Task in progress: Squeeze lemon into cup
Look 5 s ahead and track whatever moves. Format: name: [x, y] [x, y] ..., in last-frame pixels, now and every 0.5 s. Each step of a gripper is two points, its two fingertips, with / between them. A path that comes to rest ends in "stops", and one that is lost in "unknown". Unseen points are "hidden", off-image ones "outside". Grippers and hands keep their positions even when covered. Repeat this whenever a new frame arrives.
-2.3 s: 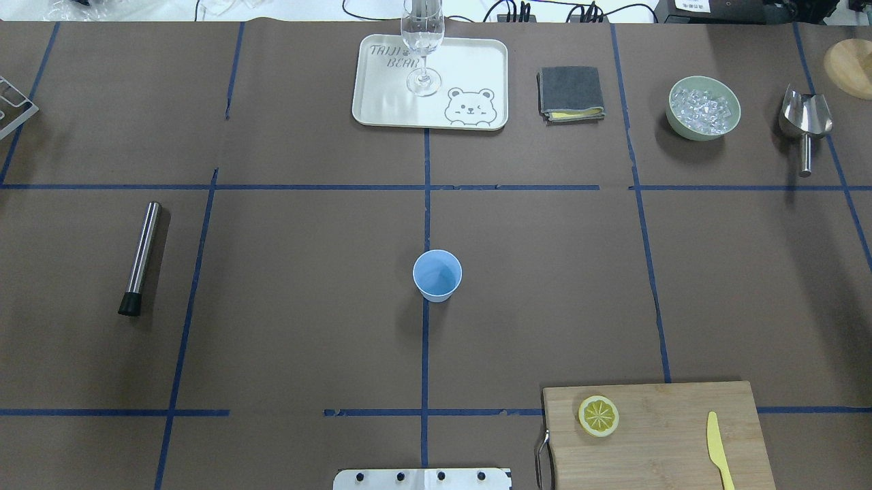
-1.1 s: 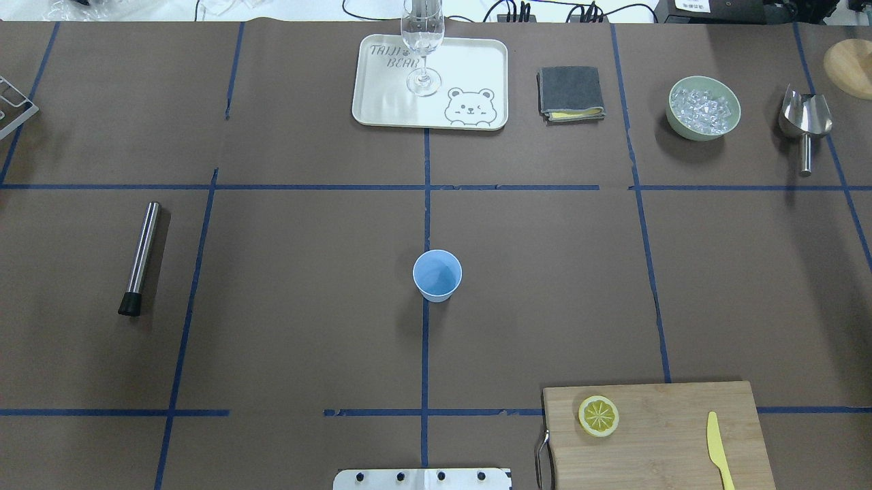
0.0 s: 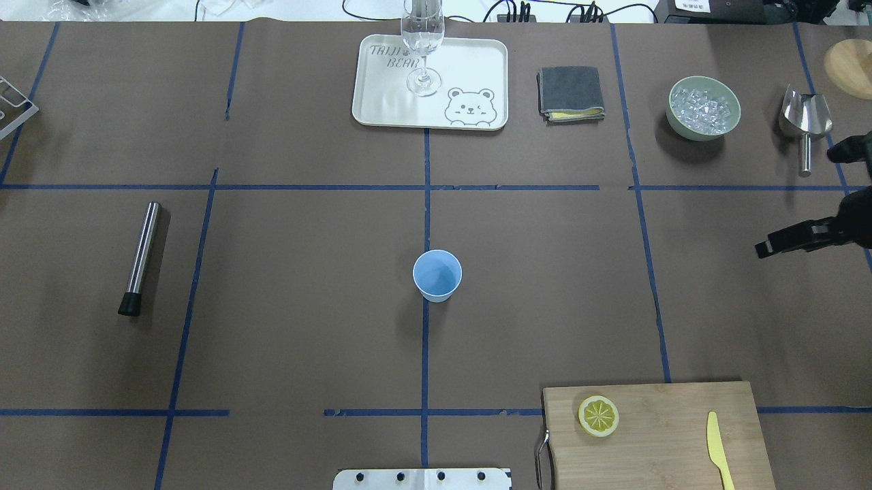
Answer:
lemon slice: [598, 415] [598, 415] [598, 415] [598, 415] [598, 415] [598, 415] [598, 415] [598, 415] [598, 414] [591, 396] [584, 377]
robot's right gripper: [738, 263]/[784, 258] [631, 328]/[682, 330] [575, 361]/[629, 366] [567, 388]/[622, 389] [572, 400]/[627, 401] [575, 411]/[630, 411] [582, 415]/[631, 415] [585, 415]/[624, 414] [587, 413]/[624, 413] [593, 412]/[627, 412] [579, 387]/[616, 389]

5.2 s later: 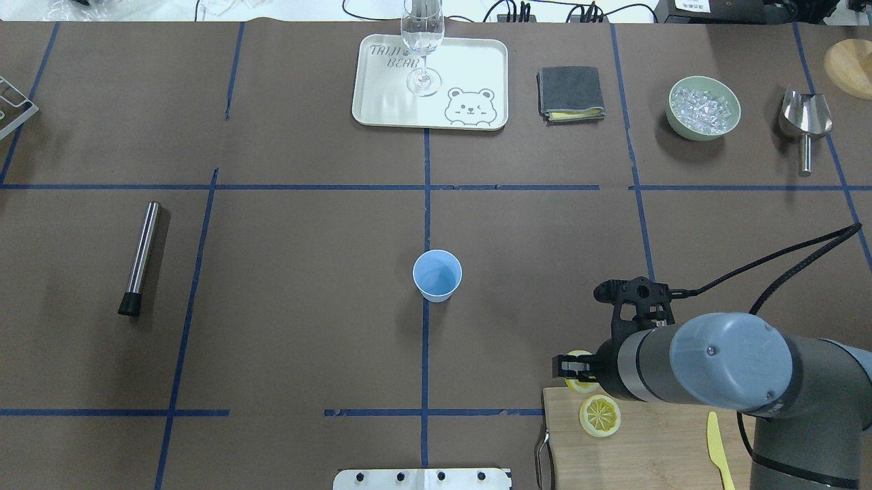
lemon slice: [582, 370] [521, 324] [461, 278] [438, 265] [436, 264] [436, 280] stops
robot's left gripper: outside outside outside outside outside outside outside [64, 208]/[108, 212] [128, 233]/[173, 235] [131, 243]/[171, 244] [141, 244]/[163, 245]
robot's right gripper: [565, 371]/[601, 373] [496, 311]/[534, 316] [442, 271]/[479, 277] [421, 260]/[458, 267] [422, 260]/[458, 268] [420, 262]/[462, 271] [429, 257]/[481, 269] [531, 245]/[588, 256] [595, 247]/[653, 253] stops

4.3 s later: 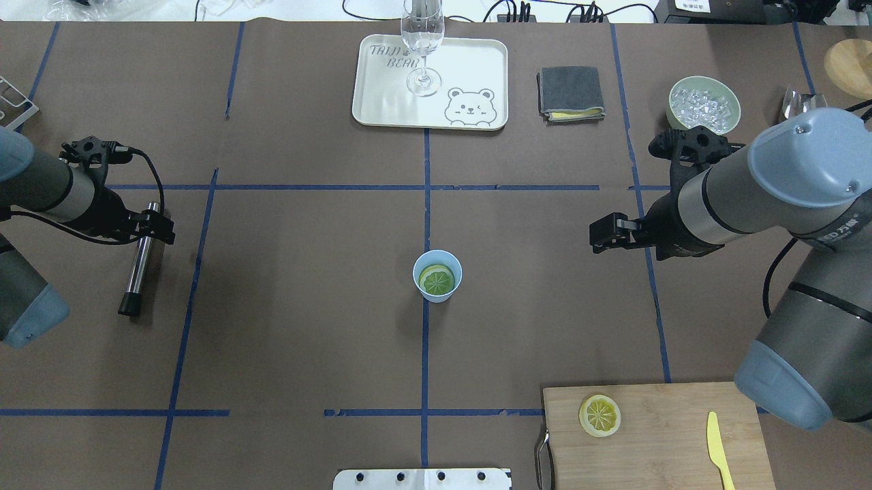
steel muddler with black tip: [140, 259] [143, 257] [145, 255] [195, 230] [295, 211] [371, 188] [411, 169] [415, 186] [423, 201] [432, 217] [433, 229]
robot's left gripper: [133, 241]/[174, 242] [133, 244]/[167, 245] [149, 242]/[163, 242] [184, 209]/[198, 210] [294, 193]/[310, 192] [387, 169]/[405, 169] [402, 151]/[422, 154] [407, 164]/[427, 167] [416, 179]/[434, 182] [427, 195]/[444, 199] [430, 210]/[447, 214]
robot's right gripper: [598, 247]/[656, 253] [598, 247]/[656, 254] [599, 248]/[657, 254] [603, 245]/[662, 252] [619, 238]/[678, 246] [651, 227]/[711, 231] stops

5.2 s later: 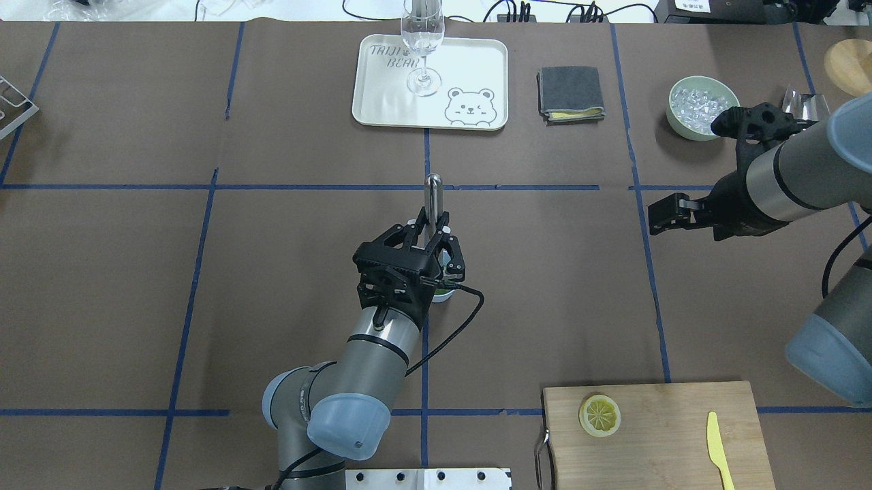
steel muddler with black tip: [433, 233] [433, 239] [433, 241] [441, 222] [411, 194] [315, 166] [211, 160] [152, 203] [124, 237] [124, 251] [140, 260]
robot's left gripper: [429, 213]/[446, 216] [427, 221]/[444, 225] [427, 223]/[444, 227] [438, 210]/[456, 215] [416, 163]/[436, 170] [316, 145]/[332, 154] [216, 132]/[231, 141] [148, 195]/[163, 199] [113, 231]/[129, 231] [124, 236]/[140, 235] [145, 247]/[161, 247]

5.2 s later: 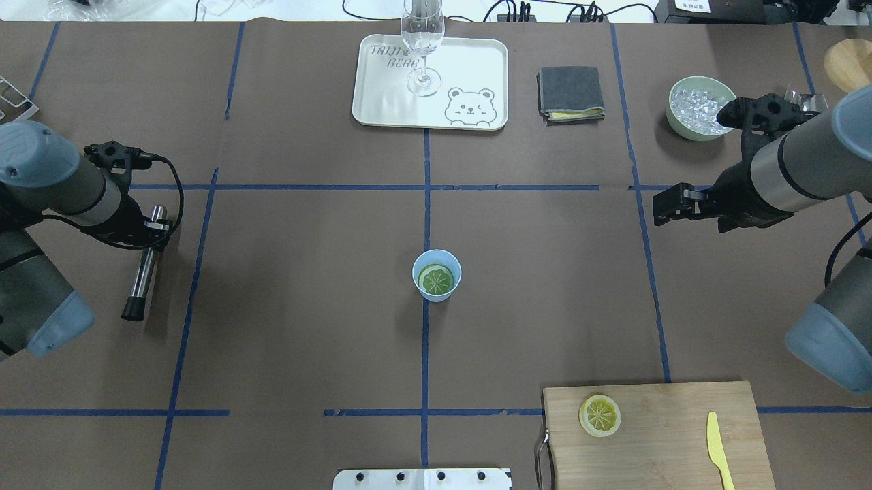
robot's left gripper: [149, 248]/[164, 249] [151, 252]/[166, 253] [150, 253]/[165, 254] [148, 252]/[167, 254] [143, 247]/[176, 251] [99, 206]/[149, 217] outside/[23, 188] outside outside outside outside
robot's right gripper: [660, 220]/[719, 225] [659, 220]/[719, 225] [660, 220]/[719, 225] [660, 220]/[720, 225] [661, 220]/[721, 226] [692, 215]/[752, 221] [813, 199]/outside outside outside outside outside

